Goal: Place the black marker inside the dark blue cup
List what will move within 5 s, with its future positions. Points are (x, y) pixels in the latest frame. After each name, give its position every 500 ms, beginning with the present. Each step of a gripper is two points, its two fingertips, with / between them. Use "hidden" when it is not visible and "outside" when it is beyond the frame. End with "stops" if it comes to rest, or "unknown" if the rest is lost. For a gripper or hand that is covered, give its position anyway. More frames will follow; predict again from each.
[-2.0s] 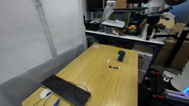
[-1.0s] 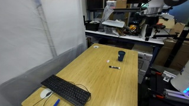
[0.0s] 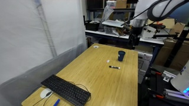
gripper: (129, 45)/(133, 49) (126, 50)/(129, 55) (125, 51)/(129, 55) (124, 53)/(128, 58) (119, 58)/(121, 64) (115, 59)/(115, 64) (114, 61)/(114, 66) (114, 61)/(114, 66) (114, 62)/(114, 67) (113, 62)/(113, 67) (112, 64)/(112, 68)

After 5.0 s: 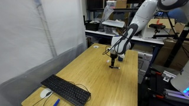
black and white marker: (115, 67) (115, 67) (115, 67) (115, 67) (113, 65) (114, 58) (116, 51) (116, 47) (119, 48) (120, 49) (120, 50)
gripper: (112, 64)/(112, 68) (113, 65)/(112, 69) (113, 66)/(112, 70) (113, 66)/(113, 67) (111, 66)/(111, 67) (111, 56)/(111, 57) (113, 47)/(113, 48) (114, 45)/(113, 46) (119, 46)/(118, 47) (117, 47)/(117, 48) (118, 49)/(118, 50)

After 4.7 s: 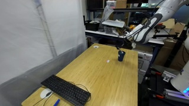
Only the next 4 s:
gripper: (118, 48)/(117, 49) (117, 49)/(117, 50) (118, 48)/(118, 48) (117, 50)/(117, 51) (118, 49)/(117, 52) (118, 50)/(117, 52) (120, 48)/(118, 51) (120, 45)/(119, 48) (121, 44)/(119, 47)

